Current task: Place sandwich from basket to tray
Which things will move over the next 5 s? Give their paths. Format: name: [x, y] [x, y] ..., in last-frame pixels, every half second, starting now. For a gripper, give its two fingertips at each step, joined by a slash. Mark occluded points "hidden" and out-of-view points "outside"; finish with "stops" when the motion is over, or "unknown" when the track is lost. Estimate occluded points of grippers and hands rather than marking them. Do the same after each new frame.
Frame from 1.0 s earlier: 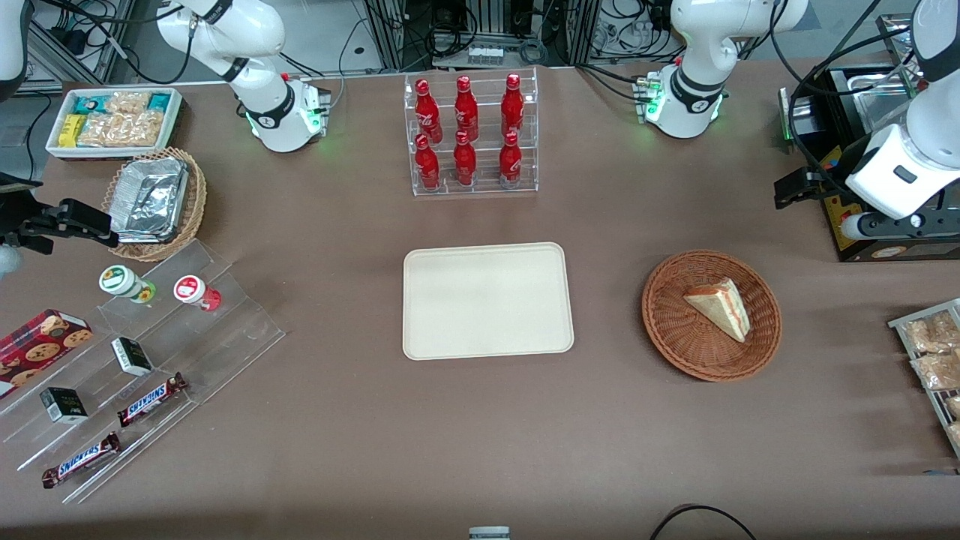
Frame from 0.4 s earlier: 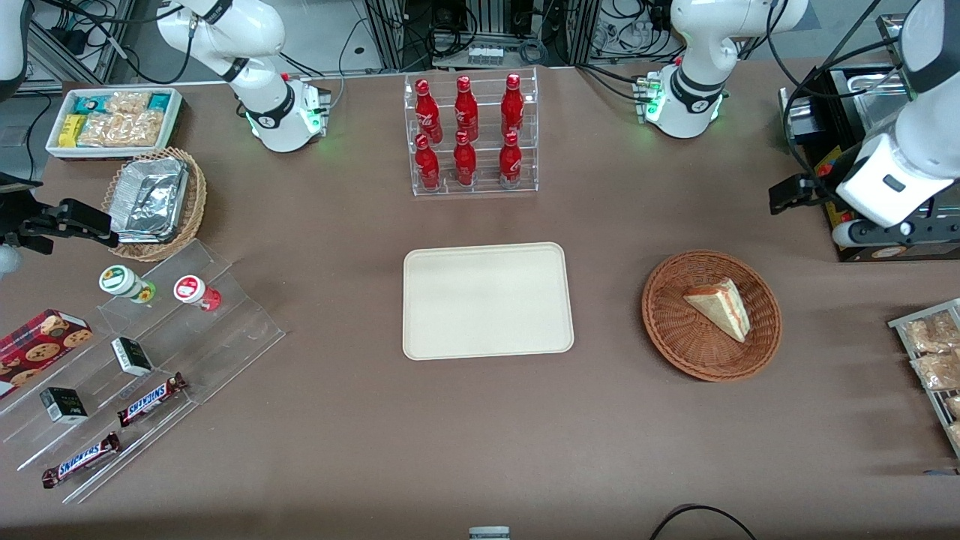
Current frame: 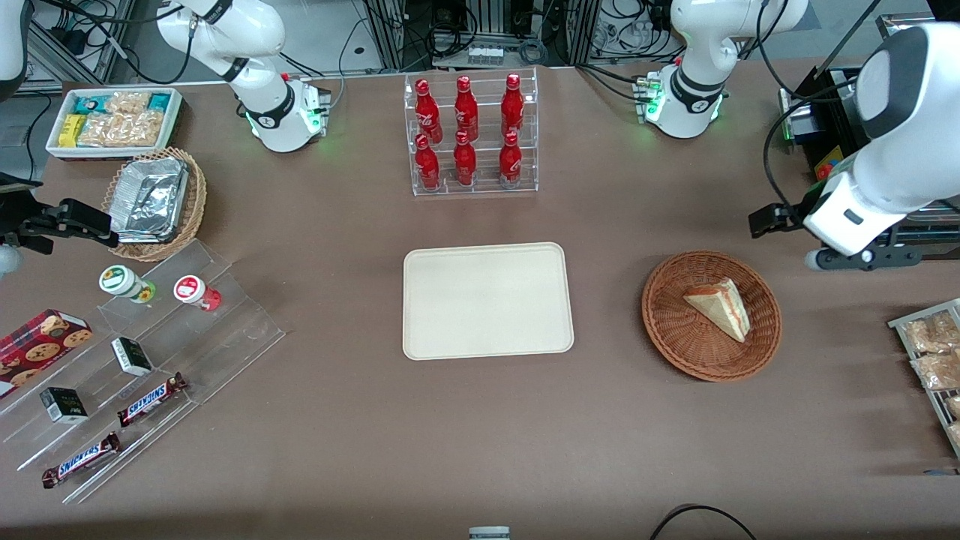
triangular sandwich: [722, 307] [722, 307] [722, 307] [722, 307] [722, 307] [722, 307] [721, 308] [709, 307] [671, 303] [599, 301] [540, 308]
gripper: [755, 233]/[810, 231] [729, 261]/[777, 259] [733, 269]/[778, 263] [725, 291]/[759, 269] [715, 304]/[742, 278] [706, 303]/[732, 277] [710, 299]/[720, 289] [708, 290]/[714, 285] [669, 280]/[675, 276] [593, 274]/[600, 272] [529, 279]/[536, 278]

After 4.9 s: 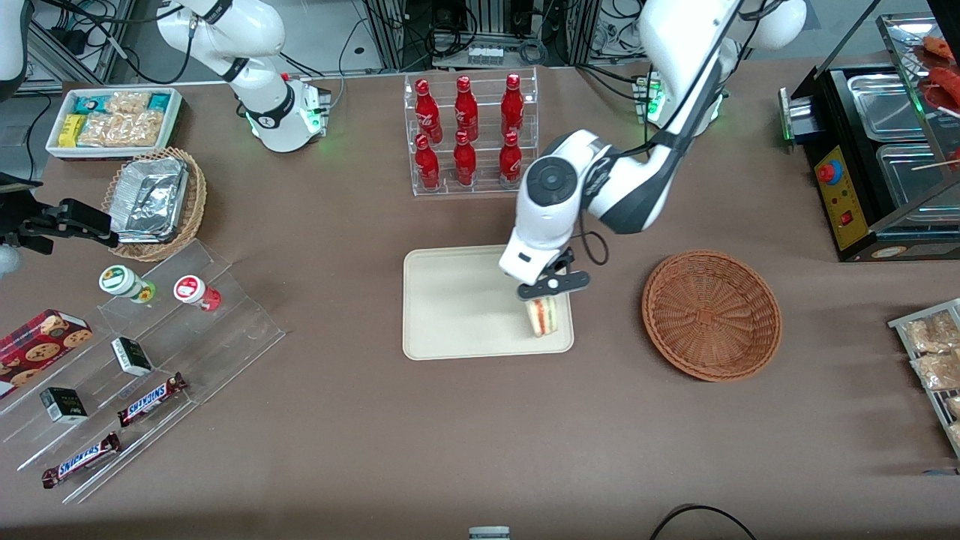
triangular sandwich: [542, 307] [523, 309] [504, 311] [491, 311] [488, 307] [485, 302] stops
gripper: [533, 279]/[540, 277] [501, 282]/[508, 281] [488, 285]/[495, 284] [488, 282]/[494, 282] [485, 280]/[491, 280] [482, 277]/[488, 277] [477, 278]/[495, 277] [460, 279]/[500, 276] [468, 266]/[514, 260] [529, 286]/[578, 280] [617, 273]/[669, 270]

